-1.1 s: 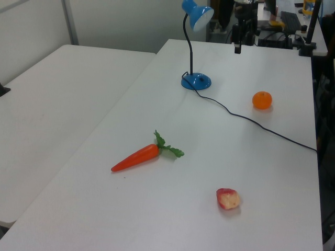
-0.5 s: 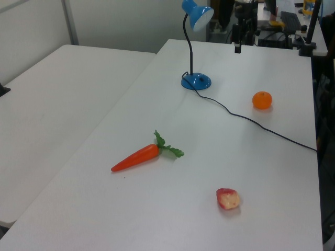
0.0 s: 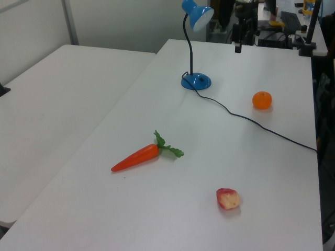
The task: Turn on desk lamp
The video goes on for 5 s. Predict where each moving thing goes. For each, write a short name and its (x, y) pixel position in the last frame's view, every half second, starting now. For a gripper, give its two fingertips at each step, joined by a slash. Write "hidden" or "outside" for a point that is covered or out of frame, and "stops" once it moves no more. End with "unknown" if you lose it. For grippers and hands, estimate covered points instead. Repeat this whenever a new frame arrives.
gripper: (249, 45)/(239, 53) (250, 46)/(241, 52) (242, 45)/(241, 45) (235, 41)/(234, 41) (224, 46)/(224, 46) (214, 55)/(214, 55) (209, 59)/(209, 59) (205, 62)/(204, 62) (201, 71)/(201, 71) (201, 75)/(201, 75) (201, 79)/(201, 79)

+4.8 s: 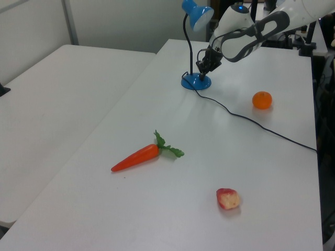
gripper: (201, 78)/(201, 78) (199, 78)/(199, 78) (200, 77)/(199, 77) (201, 77)/(201, 77) (201, 77)/(201, 77) (200, 77)/(200, 77) (200, 77)/(200, 77) (200, 77)/(200, 77) (211, 72)/(211, 72) (225, 71)/(224, 71) (238, 65)/(235, 67)

